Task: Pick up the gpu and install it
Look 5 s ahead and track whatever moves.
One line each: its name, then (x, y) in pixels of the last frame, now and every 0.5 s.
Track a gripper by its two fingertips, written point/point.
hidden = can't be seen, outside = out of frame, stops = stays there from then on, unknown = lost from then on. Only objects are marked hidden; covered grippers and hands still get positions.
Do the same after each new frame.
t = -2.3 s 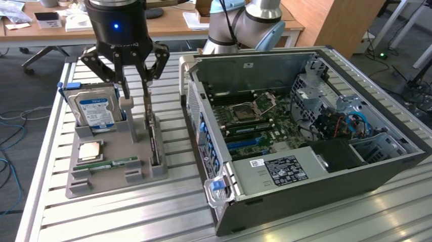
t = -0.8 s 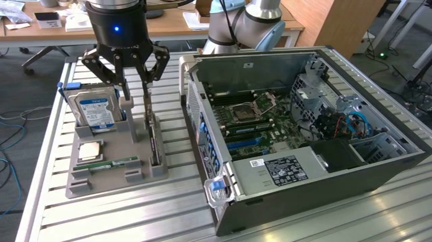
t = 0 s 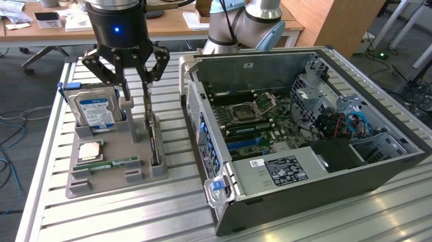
gripper: (146, 96)/(129, 97) (146, 97)/(129, 99) (147, 101)/(130, 102) (147, 104)/(131, 105) (147, 104)/(131, 106) (148, 105)/(131, 106) (149, 105)/(133, 106) (150, 106)/(133, 107) (150, 108)/(134, 110) stops

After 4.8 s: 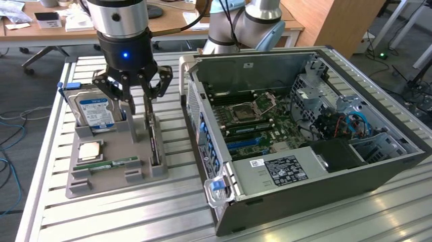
gripper: (150, 110)/(134, 111) (150, 110)/(134, 112) (150, 111)/(134, 113) (150, 111)/(134, 113) (150, 111)/(134, 113) (151, 112)/(135, 114) (151, 115)/(135, 116) (151, 117)/(136, 119) (151, 118)/(136, 120) stops

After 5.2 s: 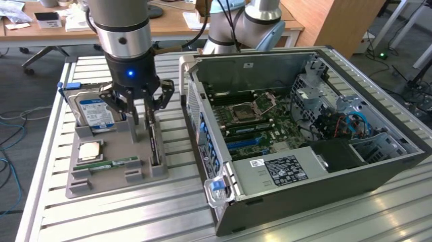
gripper: (153, 120)/(137, 122) (156, 120)/(141, 121) (156, 121)/(141, 122) (157, 122)/(141, 123) (157, 123)/(142, 125) (157, 125)/(142, 127) (157, 126)/(142, 128) stops

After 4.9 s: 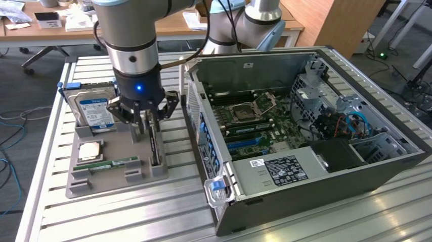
gripper: (157, 129)/(143, 131) (158, 129)/(143, 131) (158, 130)/(144, 132) (158, 132)/(144, 134) (159, 134)/(144, 136) (159, 135)/(145, 138) stops

